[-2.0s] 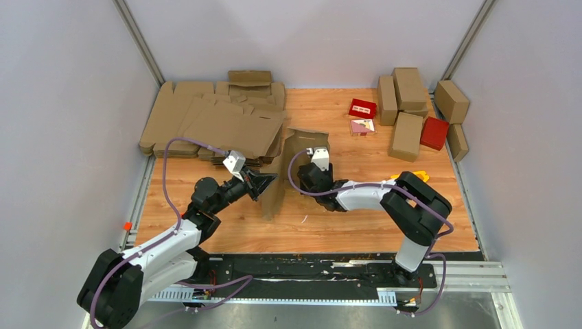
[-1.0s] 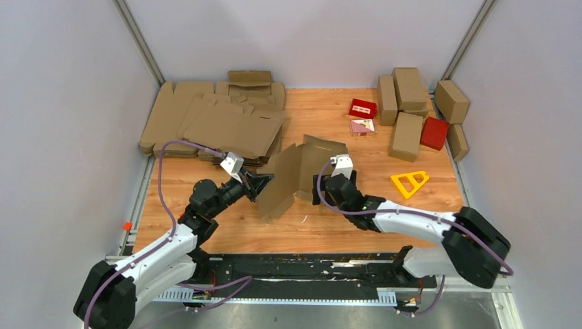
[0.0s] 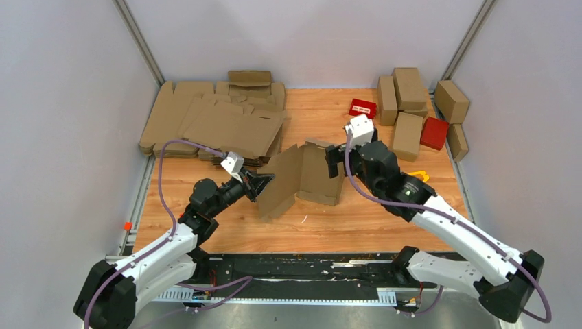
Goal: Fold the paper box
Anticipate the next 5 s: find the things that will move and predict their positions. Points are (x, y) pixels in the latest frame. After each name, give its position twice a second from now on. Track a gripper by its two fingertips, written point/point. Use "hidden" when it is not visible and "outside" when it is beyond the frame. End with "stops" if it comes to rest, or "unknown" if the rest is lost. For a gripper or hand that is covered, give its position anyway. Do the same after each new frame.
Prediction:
brown cardboard box blank: (301, 177) (300, 177) (299, 174) (299, 172) (302, 173) (313, 180) (309, 181) (308, 181) stops
robot's left gripper: (274, 175)/(274, 175) (275, 177)/(275, 177) (275, 179)/(276, 179) (267, 174)/(280, 184) (227, 164)/(249, 162) (241, 196)/(260, 195) (264, 201)/(277, 204) (264, 197)/(272, 199) (274, 191)/(274, 191) (272, 192)/(272, 192) (270, 194)/(270, 194)
robot's right gripper: (327, 157)/(355, 146) (320, 154)/(337, 141) (329, 145)/(331, 143) (334, 145)/(335, 145) (347, 171)/(348, 170) (348, 198)/(350, 198) (344, 201)/(345, 201) (342, 201)/(343, 201) (339, 201)/(340, 201) (332, 199)/(343, 201) (337, 191)/(358, 194)

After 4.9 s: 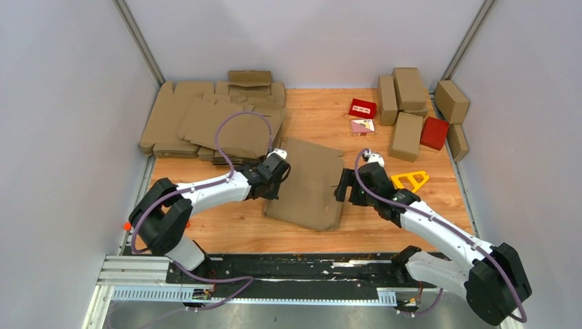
robot's left gripper: (271, 193)/(271, 193) (264, 190)/(274, 193) (269, 188)/(276, 191) (274, 185)/(274, 185) (273, 183)/(274, 184) (273, 186)/(273, 186) (273, 187)/(273, 187) (258, 181)/(278, 187) (251, 166)/(273, 167) (267, 162)/(281, 162) (261, 163)/(275, 163)
robot's right gripper: (336, 193)/(357, 196) (335, 173)/(359, 178) (333, 175)/(355, 181) (334, 174)/(356, 179) (335, 175)/(357, 180) (336, 177)/(358, 182) (336, 182)/(358, 186) (333, 185)/(354, 187) (331, 186)/(352, 186) (332, 188)/(353, 189) (335, 184)/(354, 189)

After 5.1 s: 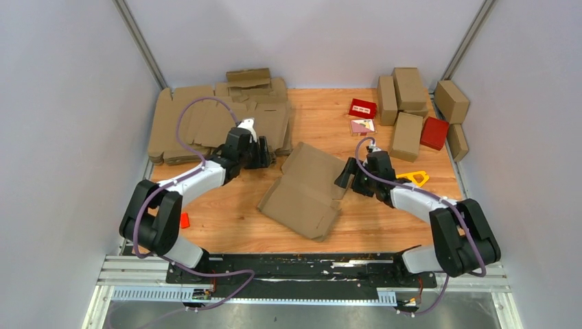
brown cardboard box blank: (305, 191) (303, 189) (302, 188) (303, 189) (308, 191) (310, 195) (312, 194) (313, 190) (314, 186) stops
robot's left gripper: (255, 160)/(270, 159) (238, 162)/(255, 159) (244, 155)/(259, 154) (257, 179)/(271, 180) (261, 180)/(274, 182) (262, 177)/(277, 179) (267, 172)/(281, 175) (276, 175)/(276, 175) stops
robot's right gripper: (335, 182)/(353, 188) (333, 177)/(345, 184) (333, 173)/(340, 177) (333, 174)/(343, 180) (341, 177)/(342, 177) (333, 170)/(334, 170) (336, 167)/(337, 166) (331, 169)/(346, 165) (337, 188)/(362, 186) (341, 200)/(366, 199) (337, 207)/(360, 204)

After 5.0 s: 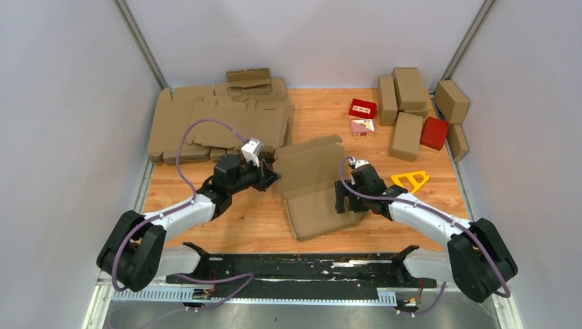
brown cardboard box blank: (316, 187) (317, 188) (316, 188) (319, 190) (322, 192) (324, 194) (324, 196) (324, 198) (325, 201) (327, 201) (330, 197)
robot's left gripper: (280, 175)/(280, 175) (282, 175)/(284, 176) (282, 177)/(288, 180) (286, 180)/(286, 180) (286, 180)/(286, 180) (286, 183)/(286, 183) (285, 182)/(285, 182) (286, 183)/(286, 183) (290, 187)/(290, 187) (291, 189)/(291, 189) (284, 181)/(295, 193)
robot's right gripper: (337, 207)/(360, 204) (335, 207)/(355, 204) (334, 207)/(353, 204) (334, 207)/(353, 204) (334, 206)/(356, 203) (335, 201)/(359, 199) (342, 172)/(368, 169) (339, 148)/(361, 160) (332, 158)/(345, 177) (335, 168)/(337, 172) (337, 169)/(338, 170)

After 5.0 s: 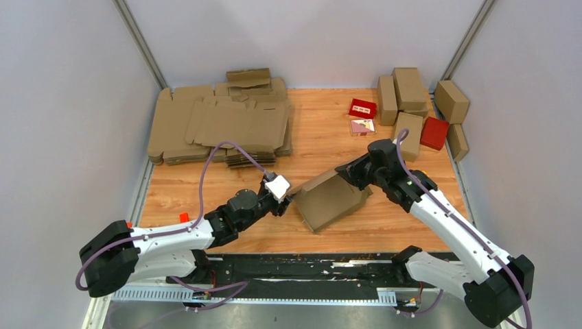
robot's left gripper: (284, 181)/(295, 193) (288, 182)/(298, 192) (296, 184)/(296, 184) (290, 183)/(290, 183) (290, 184)/(290, 184) (293, 185)/(293, 185) (297, 190)/(297, 190) (296, 190)/(296, 190) (292, 184)/(292, 184) stops
robot's right gripper: (337, 169)/(338, 170) (335, 172)/(335, 173) (350, 162)/(369, 178) (357, 194)/(382, 203) (349, 186)/(369, 192) (351, 189)/(364, 191) (352, 188)/(358, 189) (344, 189)/(358, 190) (345, 194)/(368, 200) (343, 195)/(362, 210) (342, 197)/(361, 216)

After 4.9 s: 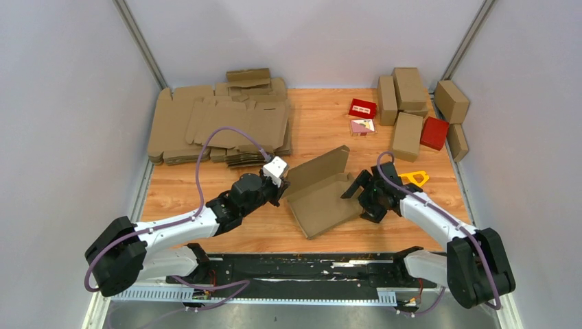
robot's left gripper: (289, 183)/(289, 183) (291, 184)/(291, 184) (298, 190)/(298, 190) (298, 190)/(298, 190) (292, 184)/(295, 187) (305, 189)/(305, 189) (308, 192)/(308, 192) (304, 190)/(304, 190) stops
robot's right gripper: (342, 197)/(361, 215) (335, 198)/(352, 214) (336, 197)/(351, 210) (335, 194)/(358, 207) (343, 190)/(365, 200) (342, 191)/(363, 200) (340, 195)/(361, 202) (350, 188)/(374, 196) (356, 186)/(379, 192) (342, 190)/(360, 191) (349, 184)/(371, 187)

